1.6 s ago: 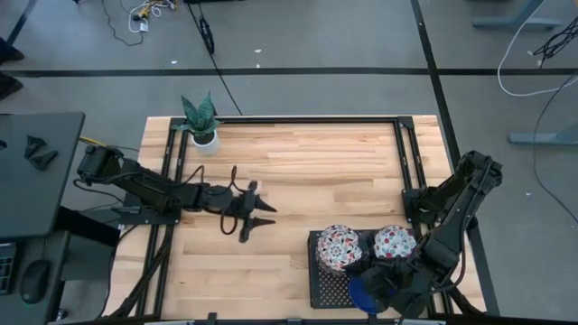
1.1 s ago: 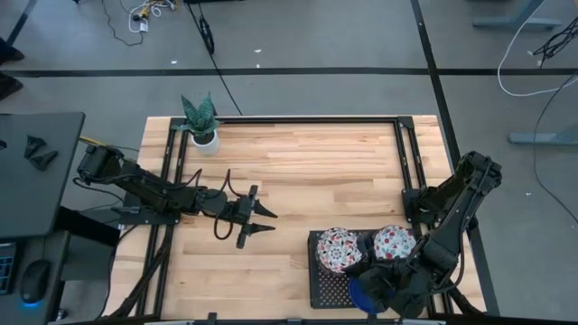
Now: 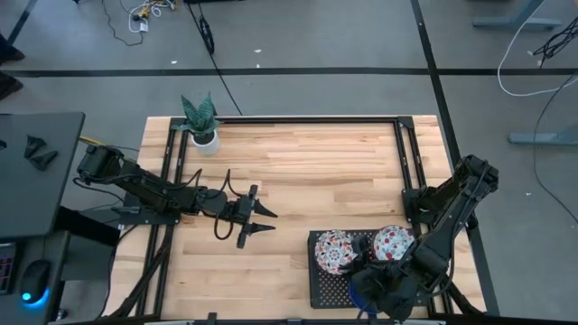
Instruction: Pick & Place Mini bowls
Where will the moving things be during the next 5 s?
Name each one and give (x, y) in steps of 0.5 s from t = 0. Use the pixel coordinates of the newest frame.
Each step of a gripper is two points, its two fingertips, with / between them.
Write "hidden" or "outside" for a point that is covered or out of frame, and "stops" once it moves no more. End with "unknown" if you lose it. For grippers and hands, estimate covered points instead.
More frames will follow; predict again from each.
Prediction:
robot's left gripper: (277, 217)/(275, 228) (277, 217)/(275, 228) (277, 217)/(275, 228) (277, 217)/(275, 228) (277, 217)/(275, 228) (277, 217)/(275, 227) (277, 216)/(275, 227) (276, 215)/(275, 225) (262, 193)/(263, 204) (253, 180)/(255, 190) (250, 177)/(253, 187)
robot's right gripper: (340, 274)/(339, 269) (347, 280)/(344, 270) (342, 275)/(342, 274) (344, 273)/(344, 273) (341, 267)/(341, 267) (330, 247)/(330, 247) (314, 244)/(314, 244) (315, 245)/(315, 245) (331, 228)/(331, 227) (349, 178)/(349, 178) (349, 185)/(348, 185)

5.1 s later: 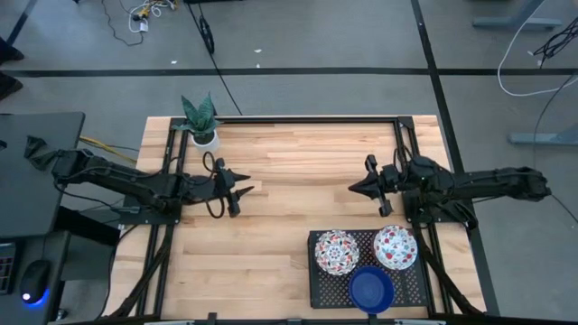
robot's left gripper: (250, 178)/(253, 187) (250, 178)/(254, 187) (250, 177)/(254, 186) (241, 172)/(244, 181) (222, 170)/(224, 179) (221, 175)/(223, 180) (225, 186)/(225, 186) (225, 195)/(225, 195) stops
robot's right gripper: (349, 188)/(349, 188) (359, 198)/(359, 198) (362, 197)/(362, 197) stops

